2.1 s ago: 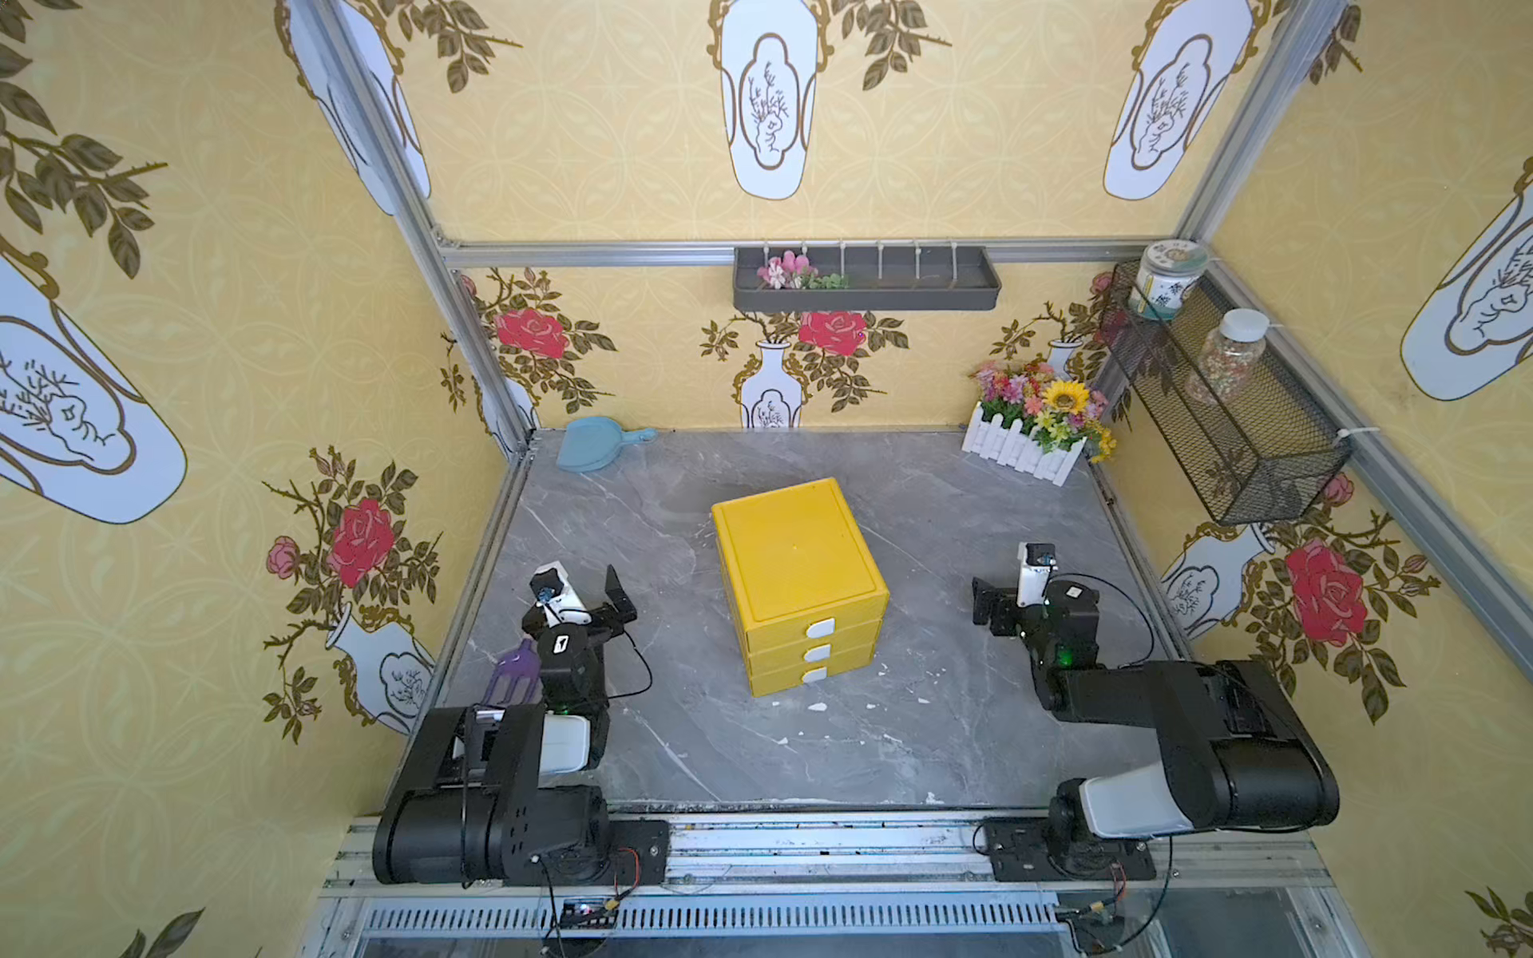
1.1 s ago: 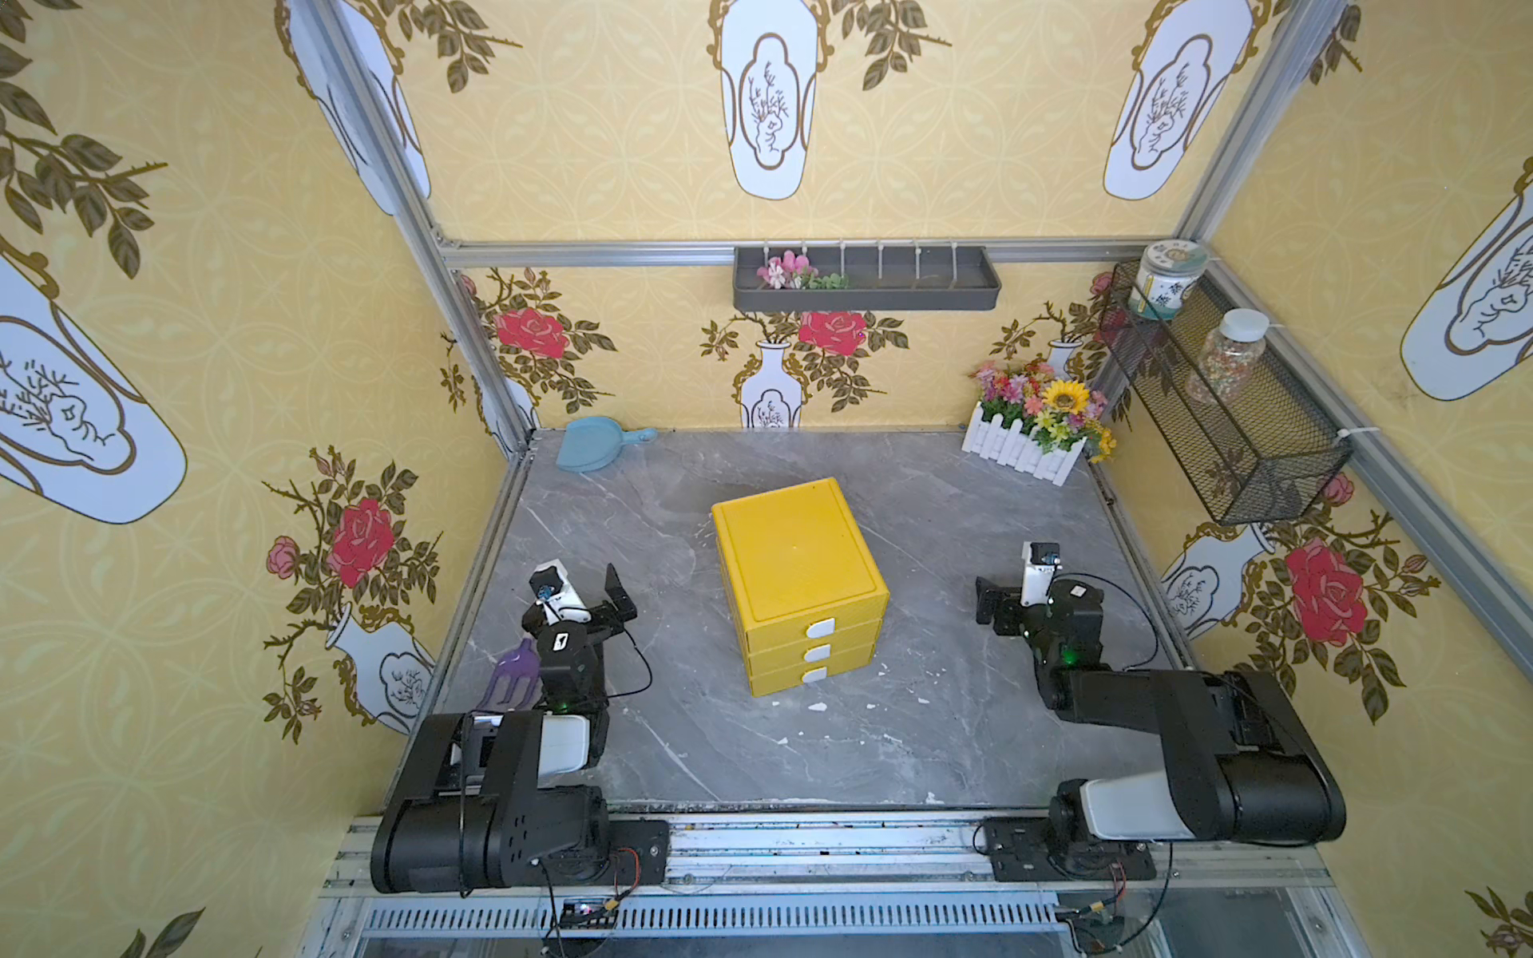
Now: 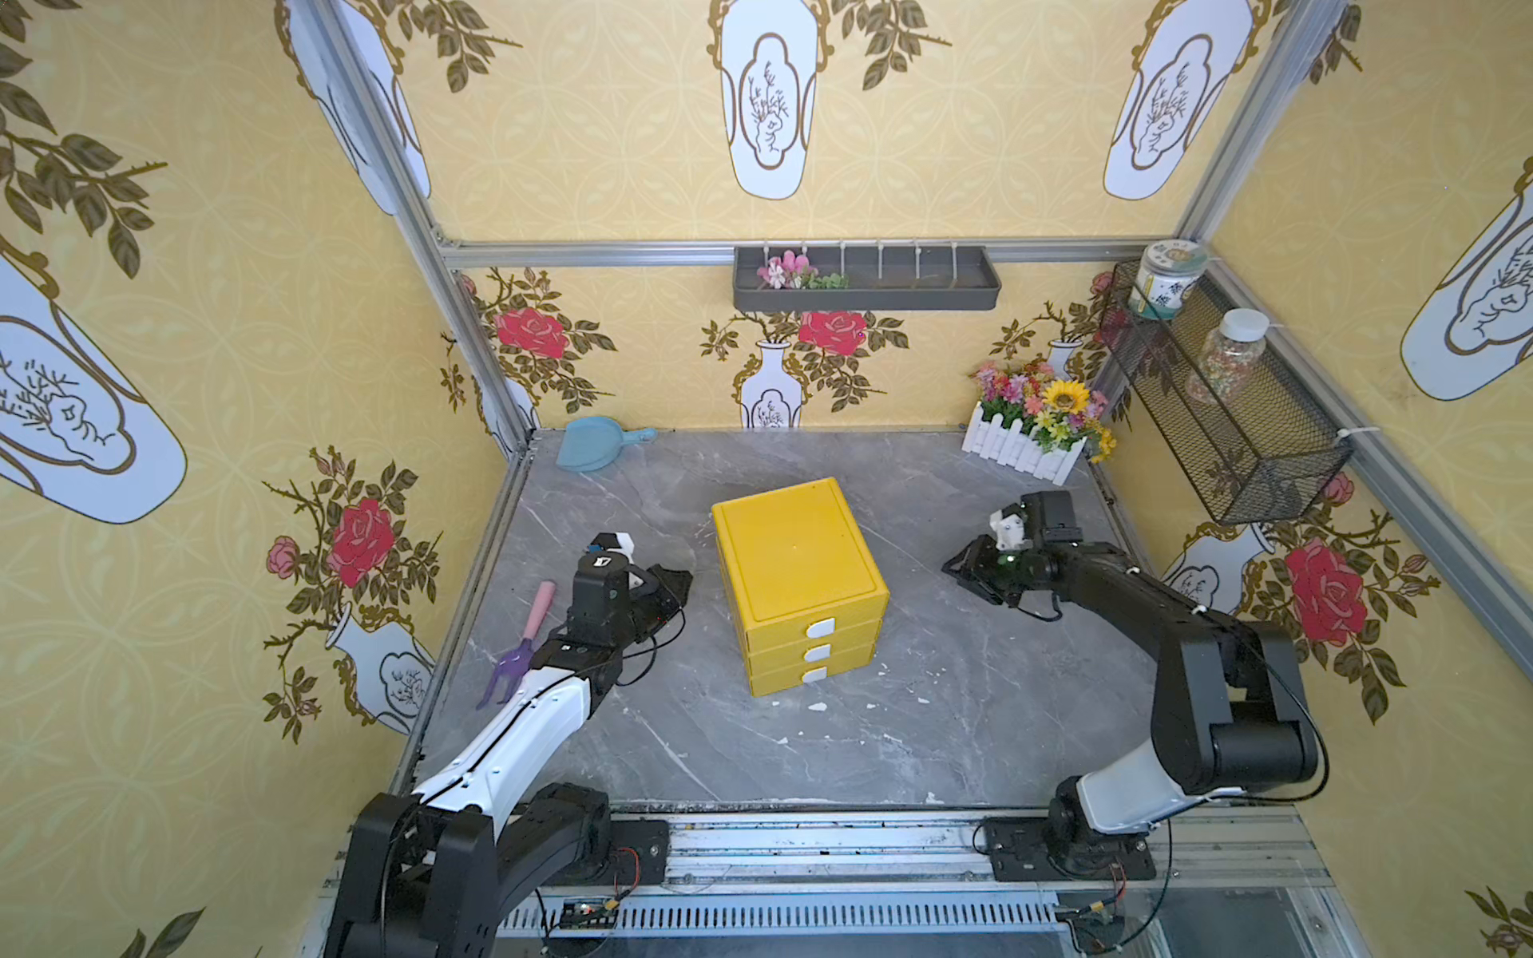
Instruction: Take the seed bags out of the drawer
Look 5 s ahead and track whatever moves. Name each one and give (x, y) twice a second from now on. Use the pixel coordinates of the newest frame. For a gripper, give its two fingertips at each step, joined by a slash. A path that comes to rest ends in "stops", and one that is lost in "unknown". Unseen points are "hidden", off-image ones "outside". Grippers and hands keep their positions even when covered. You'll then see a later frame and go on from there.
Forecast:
yellow drawer cabinet: (800, 582) (798, 582) (792, 584) (800, 578) (817, 570) (817, 570) (817, 570) (816, 569) (806, 559) (793, 549) (782, 544)
yellow drawer with white handle: (800, 568) (798, 568) (792, 568) (800, 561) (817, 551) (817, 551) (817, 551) (816, 550) (807, 539) (795, 527) (783, 522)
robot's left gripper: (685, 577)/(689, 573) (729, 618)/(732, 615) (733, 642)/(737, 637) (758, 658)/(765, 653) (790, 659)/(798, 654) (771, 655)/(780, 650) (680, 585)/(690, 577) (668, 537)/(674, 527) (692, 524)/(698, 514) (704, 537)/(710, 528) (703, 559)/(709, 550)
robot's right gripper: (945, 568)/(959, 580) (851, 542)/(864, 552) (807, 539)/(818, 546) (849, 525)/(866, 538) (909, 566)/(931, 579) (923, 615)/(947, 629) (897, 630)/(922, 642) (888, 616)/(913, 628) (882, 593)/(906, 605) (869, 571)/(893, 582) (854, 559)/(878, 571)

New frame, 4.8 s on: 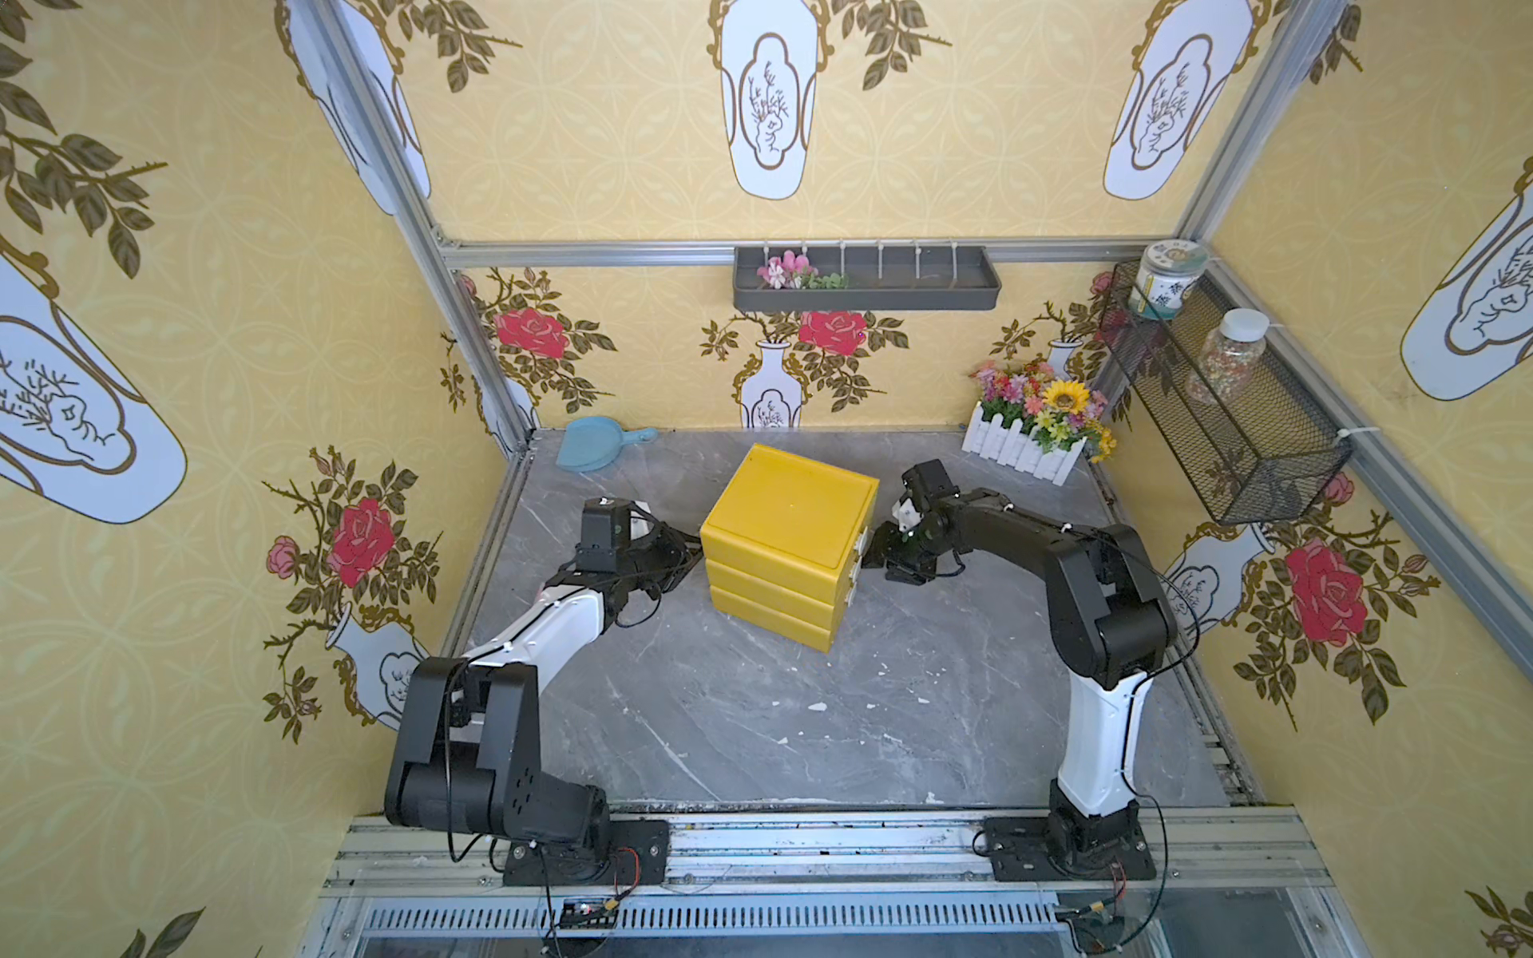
yellow drawer with white handle: (788, 522) (778, 522) (776, 525) (774, 527) (774, 527) (774, 527) (774, 527) (774, 527) (798, 527) (823, 527) (849, 527)
robot's left gripper: (702, 550)/(707, 541) (702, 568)/(708, 559) (683, 574)/(692, 561) (644, 516)/(659, 498) (684, 504)/(704, 491) (695, 504)/(716, 492) stops
robot's right gripper: (862, 565)/(886, 576) (844, 556)/(868, 567) (844, 553)/(867, 565) (895, 532)/(920, 546) (901, 507)/(931, 521) (887, 513)/(917, 525) (857, 519)/(885, 529) (845, 520)/(869, 529) (851, 521)/(862, 524) (870, 519)/(872, 519) (921, 519)/(923, 519)

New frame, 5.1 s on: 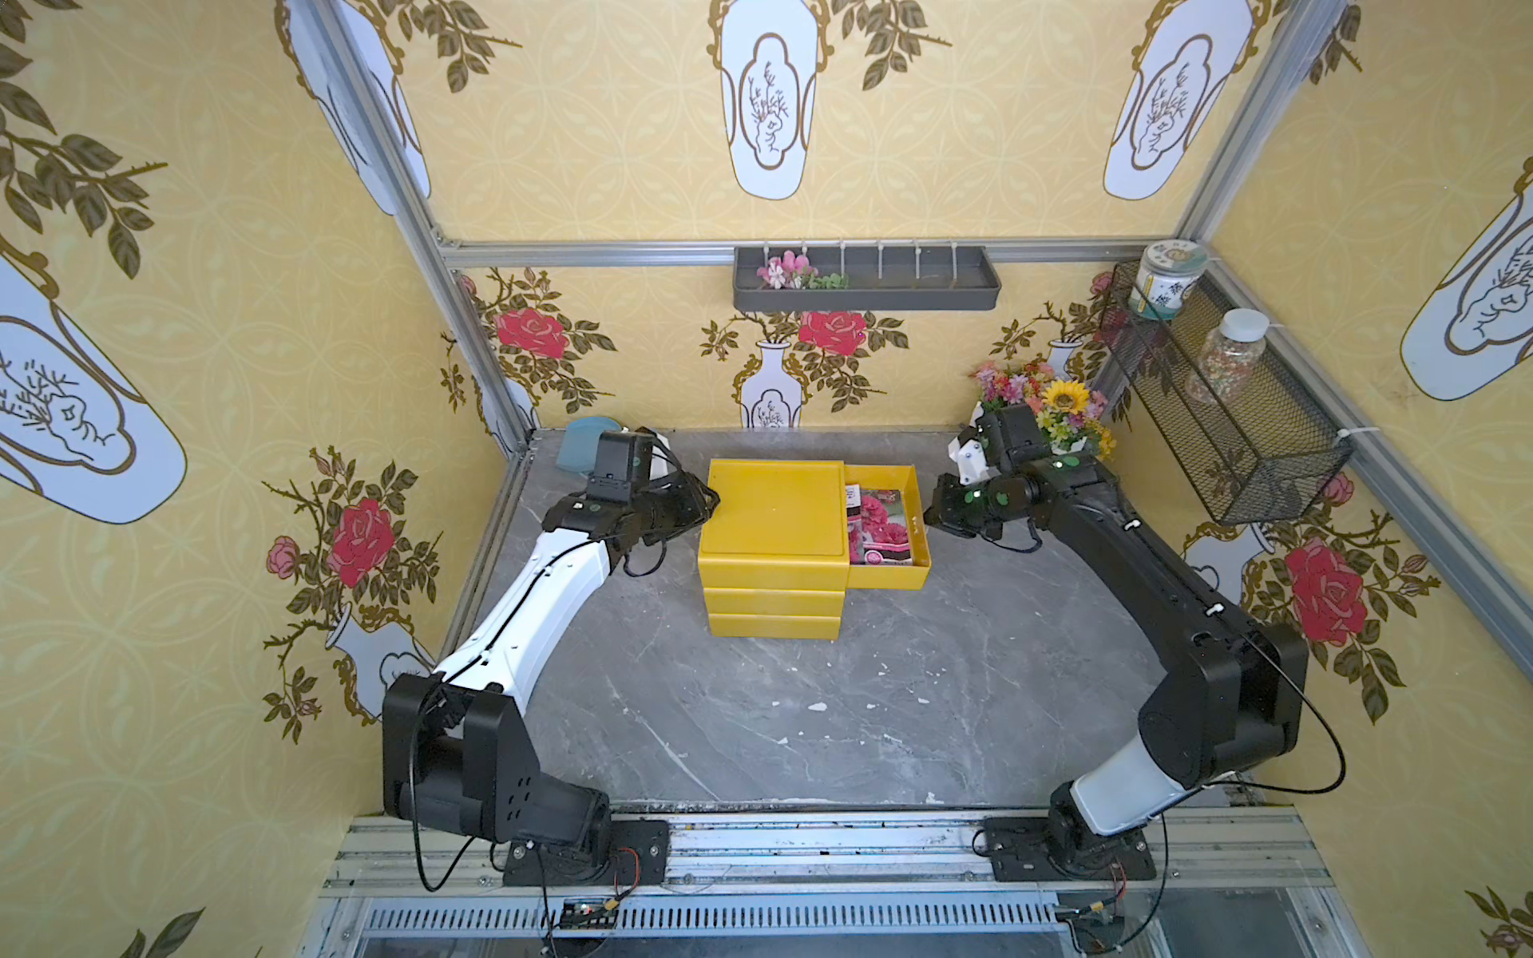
pink flower seed bag: (872, 520) (872, 520) (872, 520) (872, 520) (872, 518) (880, 509) (902, 492) (969, 451) (986, 503) (963, 540) (956, 548)
robot's right gripper: (924, 519)/(926, 519) (921, 499)/(943, 507) (885, 480)/(905, 487) (854, 513)/(872, 519) (850, 522)/(857, 524) (872, 497)/(874, 498) (919, 472)/(921, 472) (993, 431)/(995, 432) (1023, 485)/(1025, 486) (972, 520)/(974, 521) (983, 532)/(991, 535)

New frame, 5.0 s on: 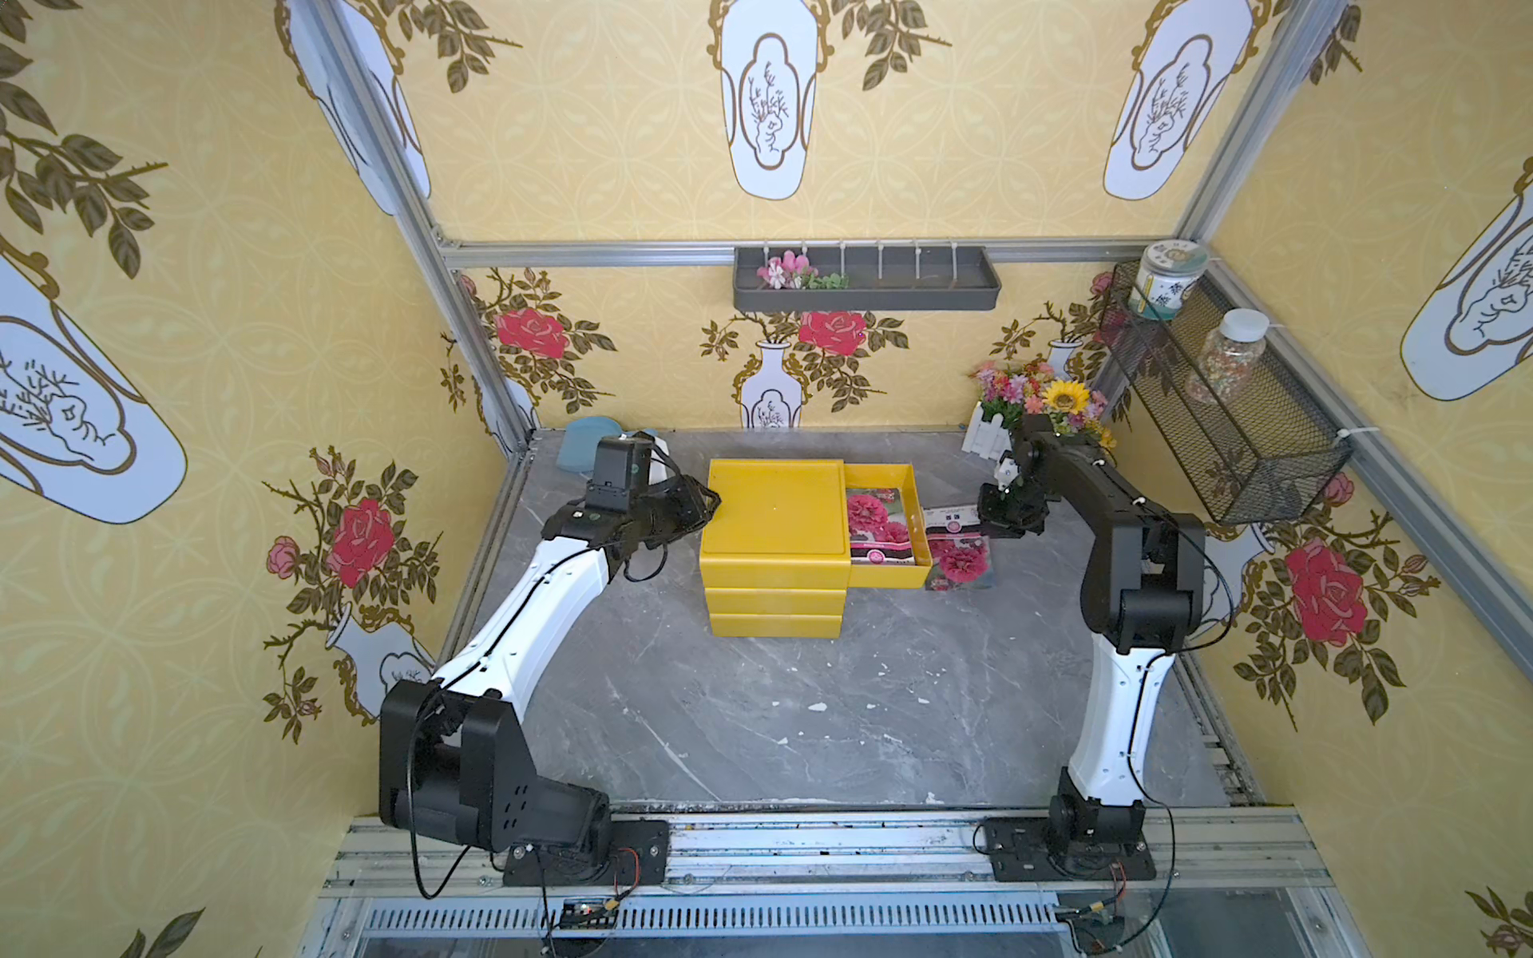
robot's right gripper: (983, 532)/(991, 535) (984, 500)/(1016, 507) (952, 462)/(964, 464) (885, 510)/(890, 510) (864, 529)/(869, 529) (858, 520)/(863, 521) (863, 505)/(871, 506) (874, 526)/(880, 525) (848, 527)/(855, 526) (858, 510)/(874, 511) (856, 523)/(882, 523)

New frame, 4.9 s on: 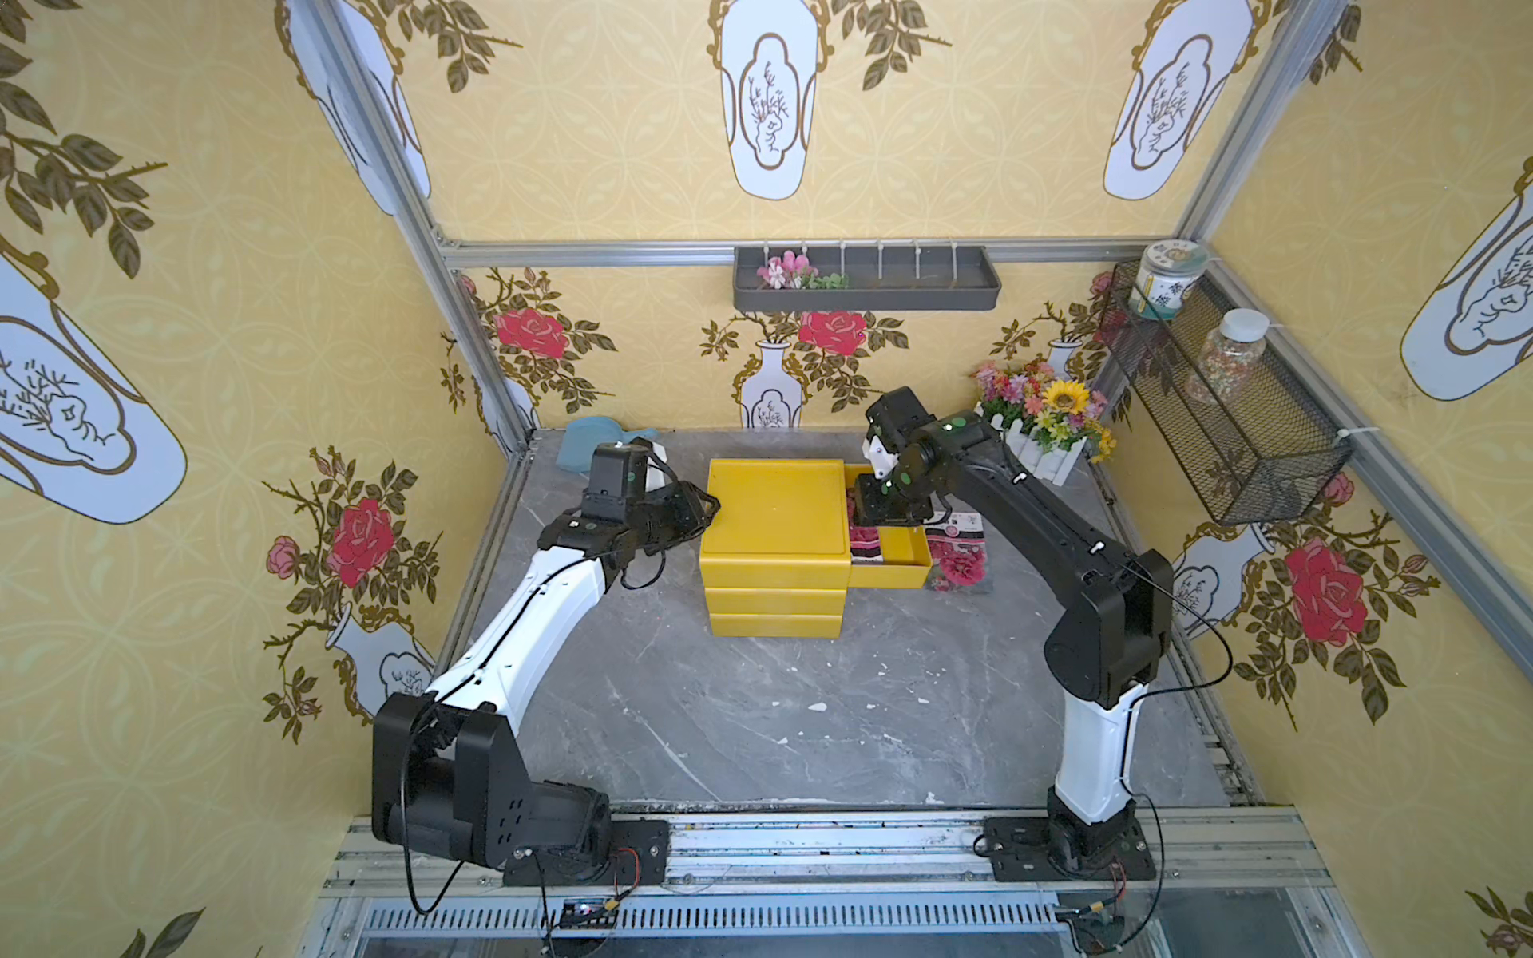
robot's right gripper: (856, 521)/(882, 521) (853, 523)/(877, 524) (860, 521)/(866, 521) (869, 510)/(871, 510) (895, 481)/(897, 482) (863, 505)/(881, 507) (857, 522)/(884, 526) (845, 515)/(860, 518) (848, 515)/(849, 516) (867, 502)/(869, 503) (898, 483)/(900, 484)

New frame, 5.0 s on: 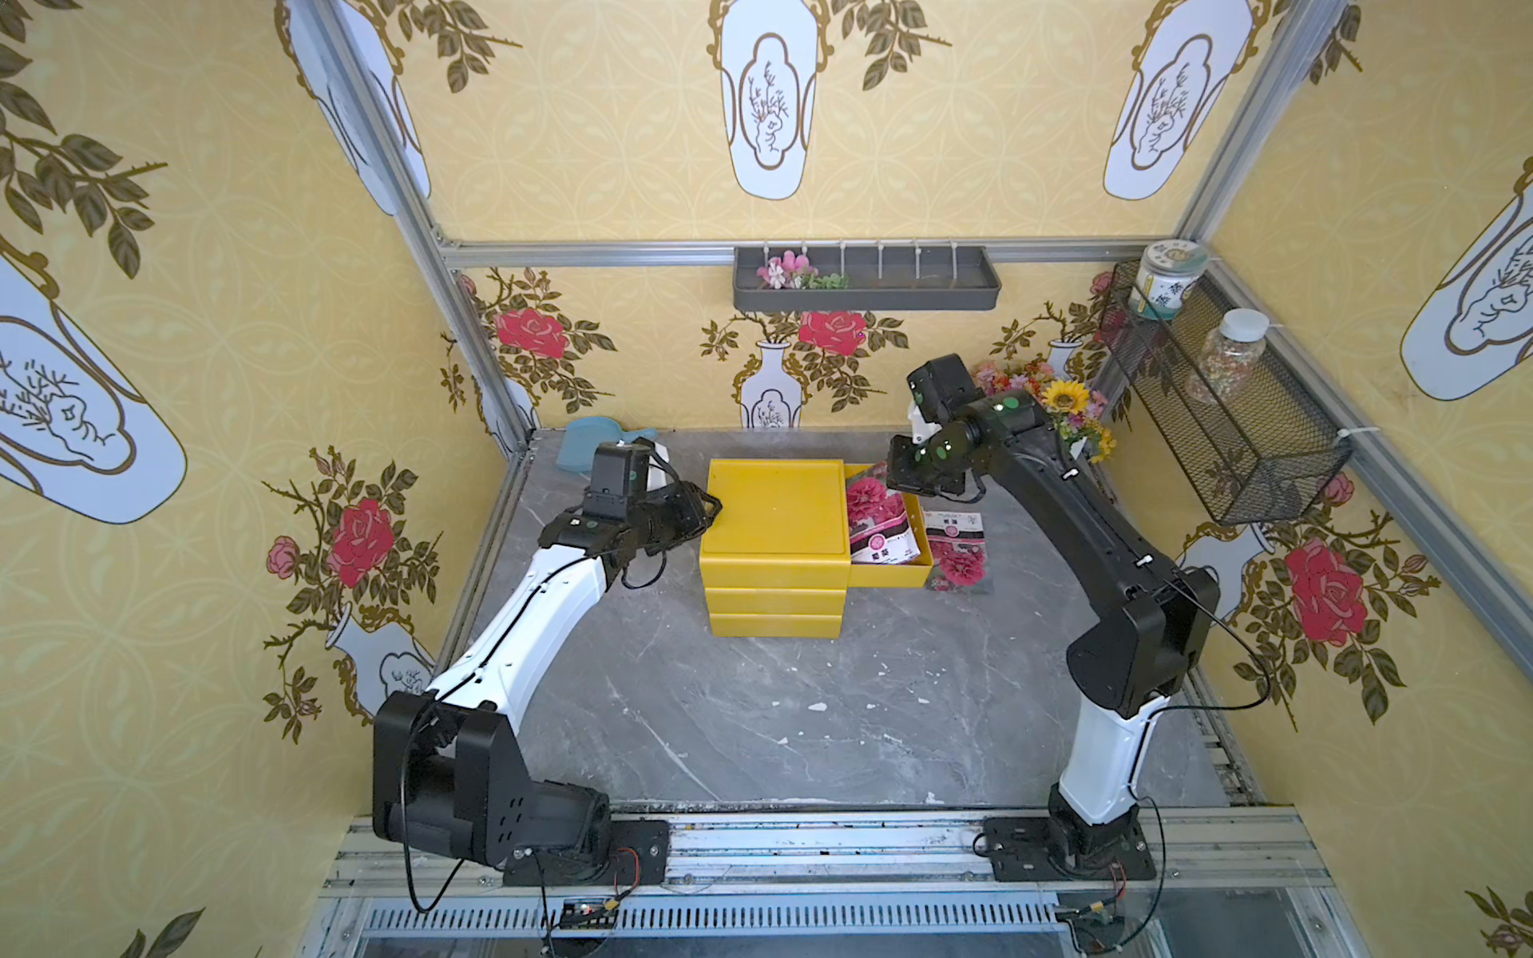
yellow drawer with white handle: (855, 527) (855, 527) (855, 527) (855, 527) (855, 527) (855, 527) (855, 527) (855, 527) (855, 527) (836, 527) (800, 527)
pink flower seed bag: (874, 520) (917, 509) (984, 494) (1000, 513) (980, 536) (973, 549) stops
robot's right gripper: (898, 483)/(900, 484) (933, 468)/(936, 468) (1005, 437)/(1007, 438) (1026, 465)/(1028, 466) (990, 499)/(992, 499) (1003, 505)/(1014, 506) (999, 499)/(1028, 503) (981, 512)/(1011, 521) (935, 528)/(965, 537) (913, 526)/(943, 535) (879, 520)/(907, 531)

